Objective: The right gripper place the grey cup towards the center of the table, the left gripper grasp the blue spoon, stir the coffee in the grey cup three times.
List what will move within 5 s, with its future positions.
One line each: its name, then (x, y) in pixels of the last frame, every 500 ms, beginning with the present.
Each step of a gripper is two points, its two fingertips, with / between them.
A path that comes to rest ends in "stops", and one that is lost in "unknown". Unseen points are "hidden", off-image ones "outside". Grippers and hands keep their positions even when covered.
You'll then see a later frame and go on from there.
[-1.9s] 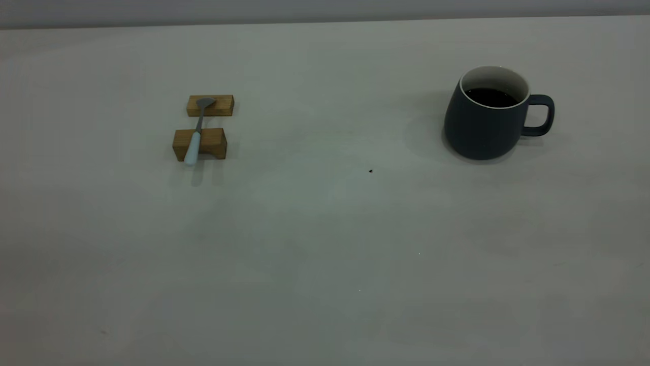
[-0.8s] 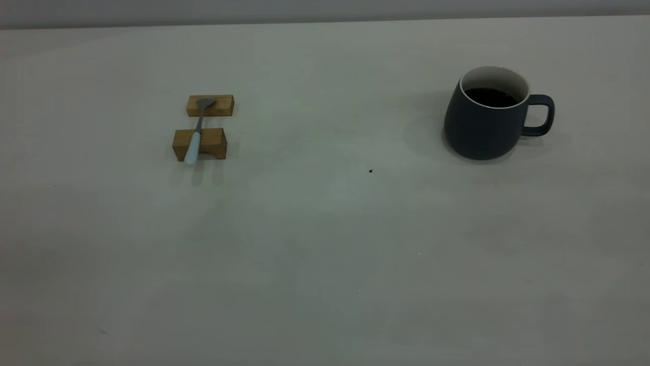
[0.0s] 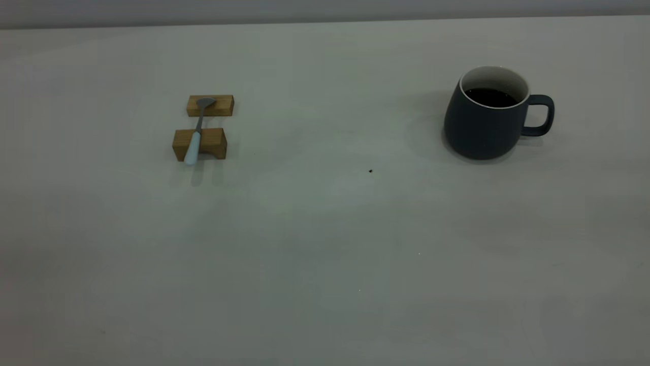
dark grey cup: (494, 113) (494, 113) (494, 113) (494, 113) (494, 113) (448, 107) (378, 110) (349, 112) (343, 113) stops
robot's right gripper: outside outside (626, 56)/outside (558, 94)/(563, 62) (537, 116)/(541, 88) (482, 129)/(487, 101) (409, 126)/(413, 97) (376, 128)/(379, 98) (408, 70)/(426, 54) (644, 75)/outside outside

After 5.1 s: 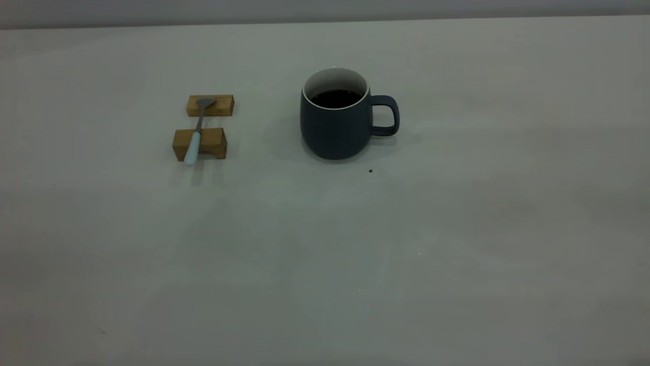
robot's left gripper: outside outside outside outside outside outside outside/(46, 79) (135, 122)/(175, 116) (169, 137)/(206, 133) (177, 155)/(213, 152) (187, 159)/(222, 156)

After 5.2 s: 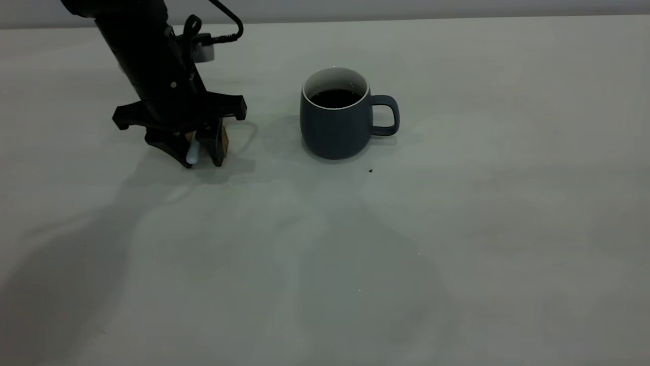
blue-handled spoon: (199, 131) (205, 99) (240, 50) (291, 6) hidden hidden (332, 37) (345, 62) (338, 65) (361, 75) (340, 72)
robot's left gripper: (191, 161)/(221, 159) (200, 164)/(207, 164) (240, 73)/(248, 70) outside outside outside outside (379, 26)/(377, 22) (375, 28)/(373, 23) (387, 47)/(387, 42) (379, 37)/(377, 33)

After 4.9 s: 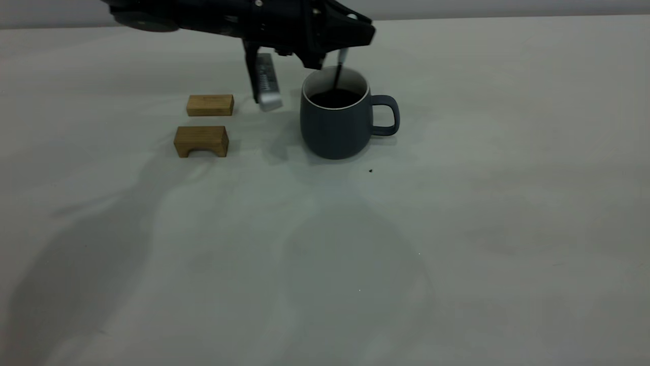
blue-handled spoon: (339, 69) (346, 87) (336, 86) (327, 84) (324, 84) (337, 93) (356, 92) stops
robot's left gripper: (370, 35)/(368, 31) (373, 60)/(373, 55) (383, 39)/(382, 35) (374, 61)/(374, 56) (354, 54)/(354, 49) (357, 70)/(357, 58) (350, 84)/(357, 58) (195, 82)/(231, 61) outside outside outside

